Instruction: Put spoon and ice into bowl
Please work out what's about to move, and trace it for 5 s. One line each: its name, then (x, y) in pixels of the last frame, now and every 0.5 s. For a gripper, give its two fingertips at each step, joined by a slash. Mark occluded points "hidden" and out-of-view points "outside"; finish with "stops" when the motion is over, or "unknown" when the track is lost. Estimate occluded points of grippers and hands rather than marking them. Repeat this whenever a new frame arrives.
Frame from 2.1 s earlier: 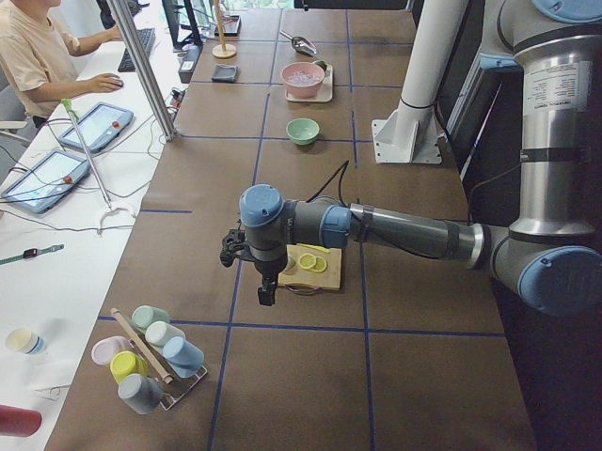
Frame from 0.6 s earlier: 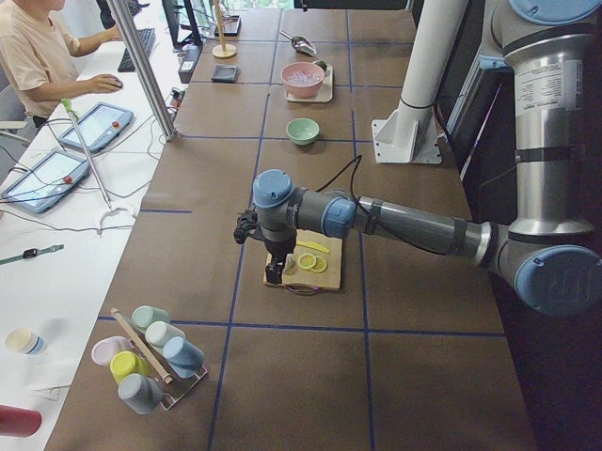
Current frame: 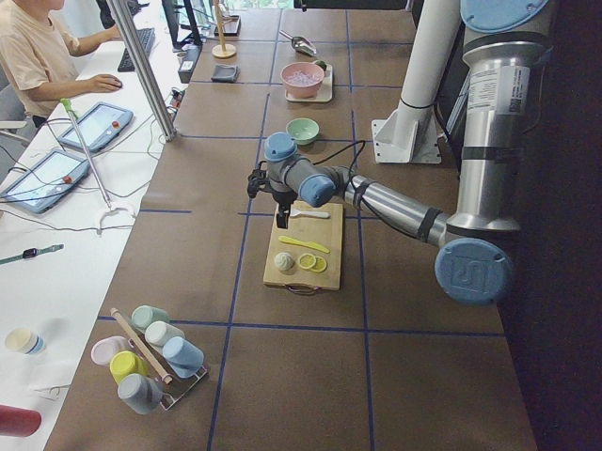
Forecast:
white plastic spoon: (307, 214) (307, 214) (307, 214) (307, 214) (305, 193) (306, 164) (306, 134) stops
robot's left gripper: (287, 225)/(292, 203) (300, 218)/(305, 200) (303, 217)/(305, 209) (304, 215)/(304, 213) (302, 193)/(303, 190) (307, 145)/(308, 143) (304, 130)/(305, 127) (308, 134)/(309, 131) (307, 134)/(310, 122) (307, 131)/(310, 115) (307, 131)/(310, 115)
robot's right gripper: (304, 10)/(301, 4) (304, 11)/(301, 4) (304, 11)/(302, 5) (305, 11)/(302, 5) (304, 11)/(302, 5) (304, 12)/(301, 6) (303, 14)/(300, 8) (300, 32)/(299, 26) (299, 59)/(300, 50) (299, 78)/(299, 66) (298, 84)/(297, 73)

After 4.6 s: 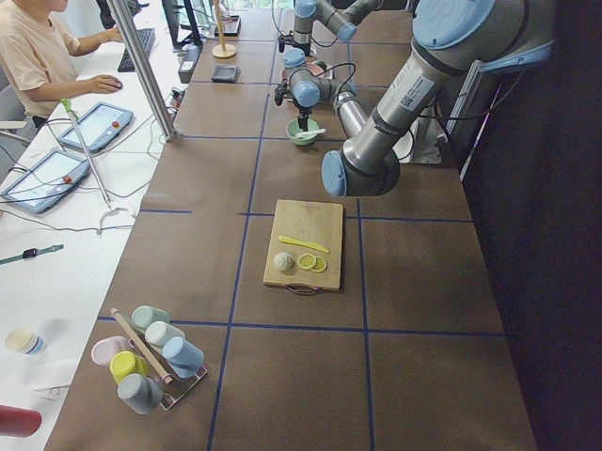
robot's left gripper: (307, 131)/(310, 115) (306, 131)/(310, 115) (306, 131)/(309, 114) (305, 132)/(309, 114) (303, 130)/(307, 112) (301, 147)/(307, 127) (306, 164)/(313, 144) (307, 165)/(314, 145) (306, 180)/(313, 160) (294, 217)/(308, 197) (273, 260)/(291, 237)
robot's right gripper: (298, 81)/(298, 70) (298, 83)/(298, 73) (300, 81)/(300, 74) (302, 78)/(302, 74) (301, 76)/(301, 73) (297, 87)/(298, 84) (298, 114)/(299, 111) (296, 124)/(299, 119) (288, 86)/(295, 80) (290, 38)/(293, 33) (304, 14)/(302, 7)

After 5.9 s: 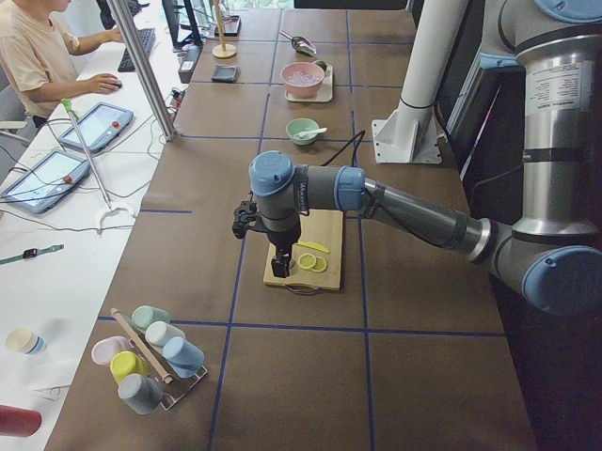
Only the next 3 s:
robot's left gripper: (285, 274)/(294, 244) (294, 287)/(299, 255) (294, 311)/(298, 278) (289, 318)/(294, 285) (289, 317)/(294, 285) (290, 322)/(295, 289) (291, 322)/(296, 289)

